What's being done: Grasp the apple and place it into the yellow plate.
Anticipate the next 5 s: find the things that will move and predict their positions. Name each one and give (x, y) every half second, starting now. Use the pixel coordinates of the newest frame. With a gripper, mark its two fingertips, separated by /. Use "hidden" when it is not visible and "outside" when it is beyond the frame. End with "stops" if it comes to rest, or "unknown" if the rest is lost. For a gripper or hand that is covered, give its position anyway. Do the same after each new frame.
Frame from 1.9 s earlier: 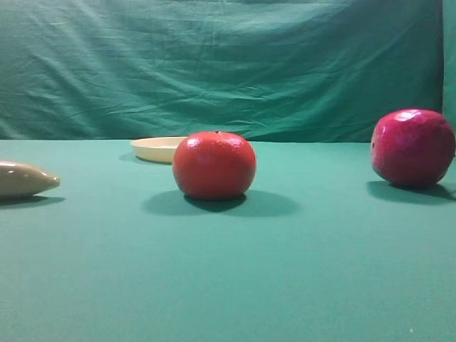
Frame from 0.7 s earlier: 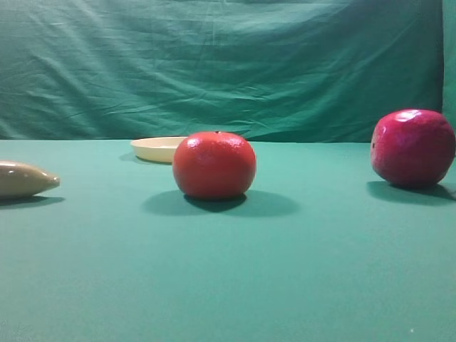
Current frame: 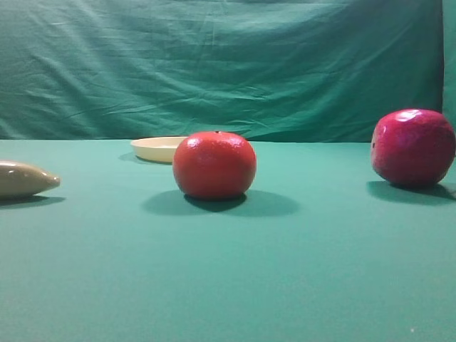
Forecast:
dark red apple: (413, 148) (413, 148) (413, 148) (413, 148) (413, 148) (413, 148) (415, 148) (409, 132) (361, 61) (247, 71) (195, 114)
black robot gripper: outside outside outside (433, 36)/(455, 39) (414, 34)/(454, 37) (393, 73)/(455, 72) (383, 132)/(455, 128) (374, 150)/(445, 150) (328, 74)/(387, 79) (220, 82)/(270, 82) (176, 86)/(232, 84)

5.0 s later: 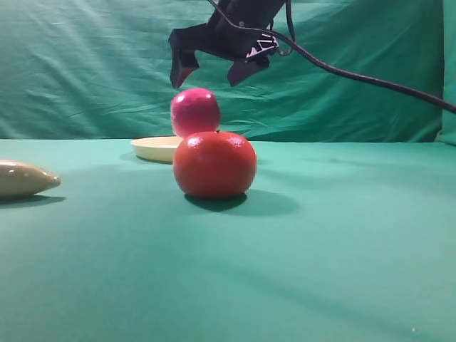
dark red apple: (195, 113) (194, 128) (219, 128) stops

